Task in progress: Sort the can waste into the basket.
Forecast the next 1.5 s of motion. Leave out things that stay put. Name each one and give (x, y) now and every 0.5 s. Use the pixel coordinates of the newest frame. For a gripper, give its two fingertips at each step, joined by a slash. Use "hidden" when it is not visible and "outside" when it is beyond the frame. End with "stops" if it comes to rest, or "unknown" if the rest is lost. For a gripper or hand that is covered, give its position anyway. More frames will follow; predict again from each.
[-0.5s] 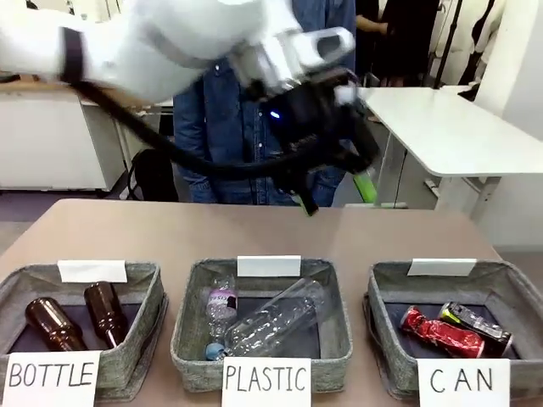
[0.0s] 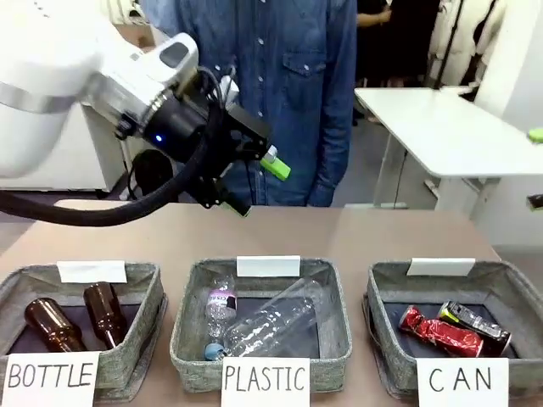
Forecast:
robot's left gripper: (287, 176)/(252, 210) (320, 180)/(280, 209) (217, 149)/(193, 196) (129, 131)/(123, 188)
robot's right gripper: (532, 202)/(534, 138) outside (467, 191)/(461, 134) (380, 181)/(373, 128)

